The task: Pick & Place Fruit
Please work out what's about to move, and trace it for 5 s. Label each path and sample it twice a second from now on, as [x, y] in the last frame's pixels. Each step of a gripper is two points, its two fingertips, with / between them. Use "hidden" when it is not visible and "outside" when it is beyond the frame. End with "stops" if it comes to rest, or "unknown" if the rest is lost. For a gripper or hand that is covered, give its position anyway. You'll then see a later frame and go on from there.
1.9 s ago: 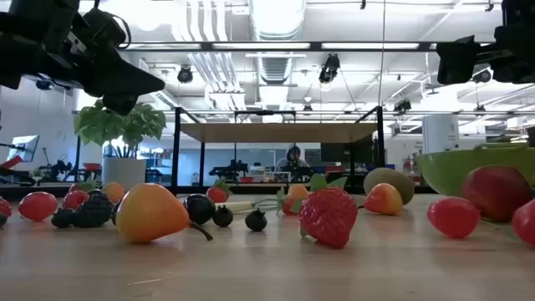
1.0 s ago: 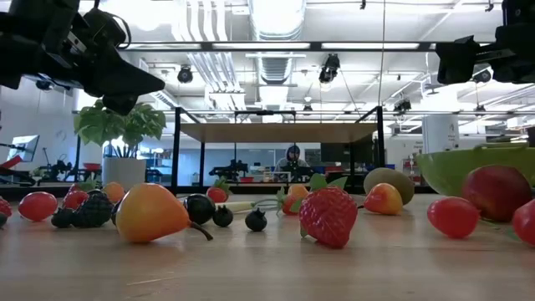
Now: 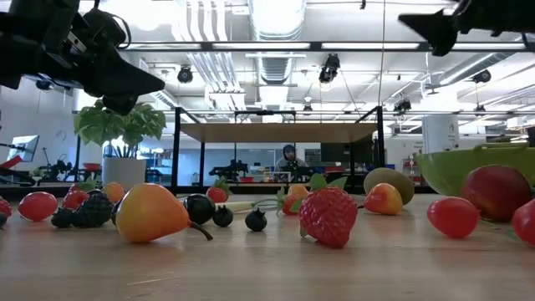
green colander: [483, 172] [483, 172] [483, 172] [483, 172] [483, 172] [483, 172] [484, 172] [479, 162] [446, 117] [414, 71] [347, 47]
robot's right gripper: [406, 6]/[399, 34] outside/[382, 23] [427, 79]/[433, 94] [446, 113]/[457, 119] [434, 144]/[430, 143] [429, 168]/[423, 166] [436, 179]/[430, 178] [438, 183]/[437, 182] [447, 166]/[447, 166] [415, 114]/[415, 114] [338, 72]/[338, 72]

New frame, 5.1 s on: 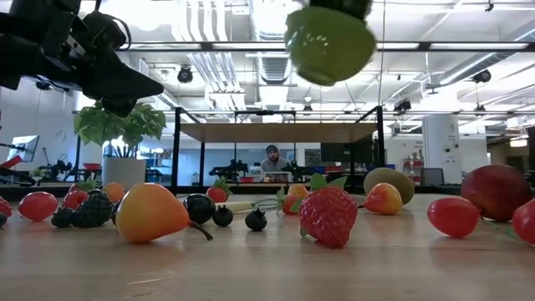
green colander: [329, 45] [309, 89] [319, 100] [319, 102] [319, 105] stops
robot's right gripper: [330, 78]/[330, 78] [325, 106]/[325, 106] [339, 112]/[339, 112] [342, 118]/[342, 118] [341, 118]/[344, 119] [339, 106]/[344, 109] [350, 57]/[356, 63] [387, 38]/[390, 43] [446, 58]/[447, 64] [498, 93]/[497, 100] outside

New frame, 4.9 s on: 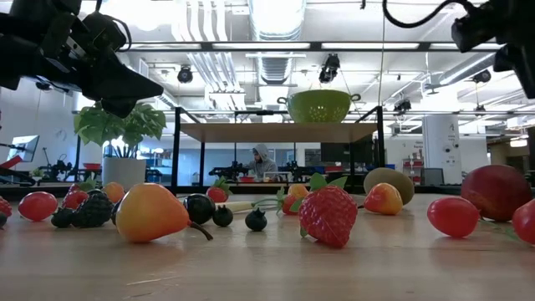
red strawberry: hidden hidden hidden hidden hidden hidden hidden hidden hidden [329, 50] [313, 81]
robot's right gripper: outside outside outside outside outside outside outside outside [438, 109]/[438, 109] [343, 63]/[343, 63] [325, 93]/[325, 93]

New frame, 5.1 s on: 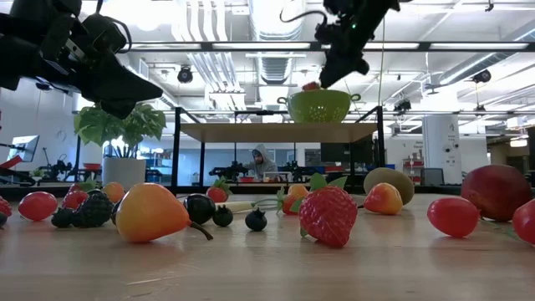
robot's right gripper: [325, 99]/[325, 99] [326, 113]/[326, 113] [331, 115]/[331, 115] [331, 111]/[333, 112] [342, 79]/[345, 81] [373, 44]/[374, 51] [451, 3]/[445, 15] outside outside outside outside

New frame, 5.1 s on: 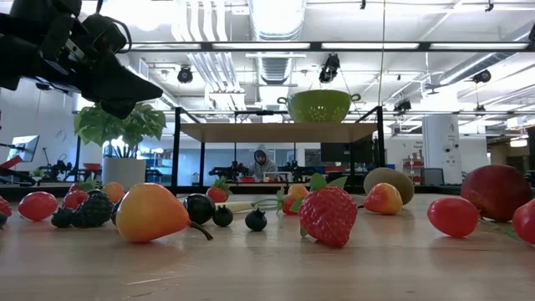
small red-yellow pear: hidden hidden hidden hidden hidden hidden [407, 82] [341, 70] hidden hidden hidden
robot's right gripper: outside outside outside outside outside outside [404, 75]/[404, 75] [352, 68]/[352, 68] [334, 86]/[334, 86] [331, 103]/[331, 103] [331, 103]/[334, 104]

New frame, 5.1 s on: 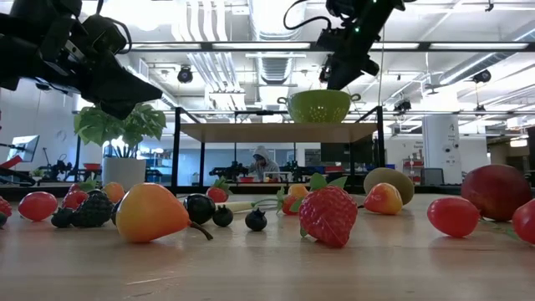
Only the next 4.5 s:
robot's right gripper: [330, 101]/[334, 103] [348, 80]/[352, 84] [414, 52]/[412, 60] outside/[531, 95] outside outside outside outside outside outside

